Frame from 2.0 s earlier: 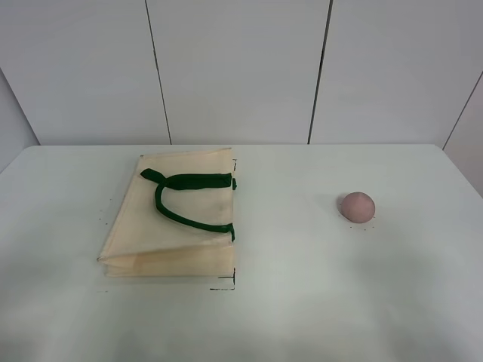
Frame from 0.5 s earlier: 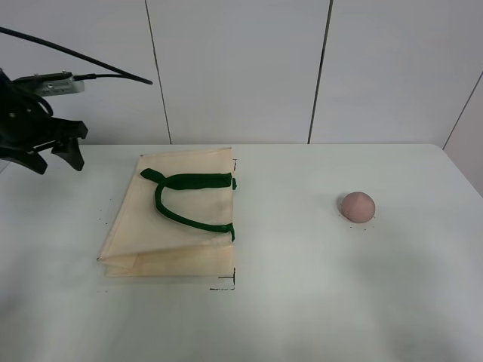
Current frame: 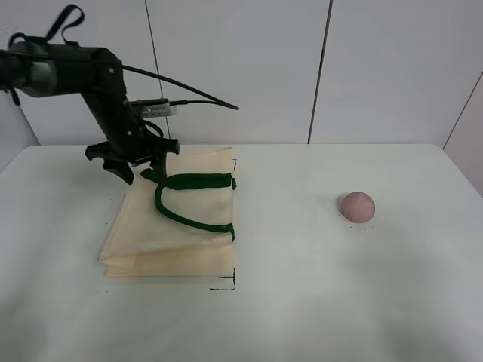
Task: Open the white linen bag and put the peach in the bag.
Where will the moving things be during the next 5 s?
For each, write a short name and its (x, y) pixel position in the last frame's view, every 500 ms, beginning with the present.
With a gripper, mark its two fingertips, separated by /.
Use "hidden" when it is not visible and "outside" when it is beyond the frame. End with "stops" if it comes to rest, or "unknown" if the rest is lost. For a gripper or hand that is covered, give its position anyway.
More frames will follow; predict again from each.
white linen bag with green handles: (175, 215) (175, 215) (175, 215) (172, 215) (174, 211) (188, 197) (191, 195) (193, 191) stops
left gripper: (130, 184)/(163, 180) (142, 200)/(174, 198) (149, 210)/(174, 209) (158, 195)/(163, 194) (155, 125)/(160, 125) (164, 67)/(171, 69) (166, 59)/(172, 61) (163, 51)/(169, 52) stops
right gripper: outside outside outside outside outside outside outside (378, 184)/(435, 178) (357, 199)/(405, 195) (341, 211)/(375, 207) (345, 201)/(351, 199)

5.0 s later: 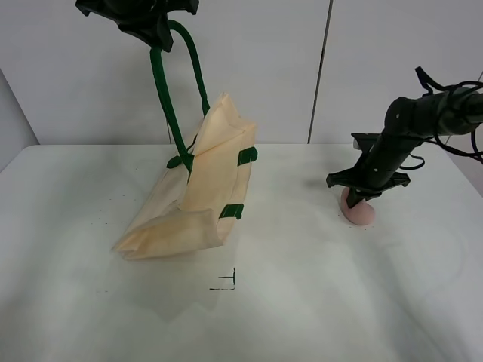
white linen bag with green handles: (193, 191) (199, 186) (201, 185) (202, 185) (203, 186) (204, 186) (205, 186) (205, 186) (205, 186) (205, 186) (206, 190)
pink peach: (357, 207) (303, 127) (256, 138) (211, 173) (191, 188) stops
left gripper: (162, 50)/(168, 51) (158, 39)/(165, 41) (157, 37)/(164, 39) (157, 37)/(164, 39) (157, 37)/(164, 39) (157, 37)/(164, 39) (157, 37)/(164, 39) (157, 37)/(164, 39) (157, 37)/(164, 39) (157, 37)/(164, 39) (163, 55)/(169, 57)
right gripper: (349, 207)/(355, 205) (298, 128)/(303, 125) (258, 132)/(276, 129) (221, 157)/(256, 154) (251, 164)/(294, 161) (334, 155)/(379, 154) (375, 167)/(419, 165) (432, 217)/(469, 213) outside outside outside

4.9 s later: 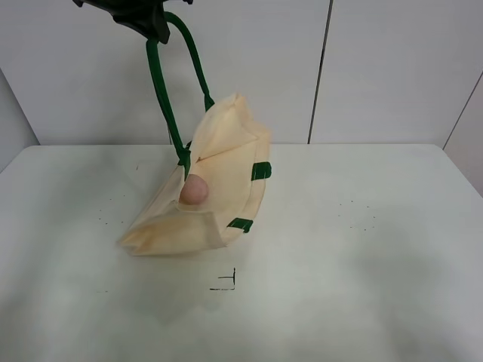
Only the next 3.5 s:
white linen bag with green handles: (206, 187) (209, 204) (210, 212) stops
left gripper: (159, 41)/(166, 44) (180, 124)/(186, 124) (173, 159)/(194, 163) (132, 156)/(165, 160) (83, 153)/(118, 153) outside outside outside

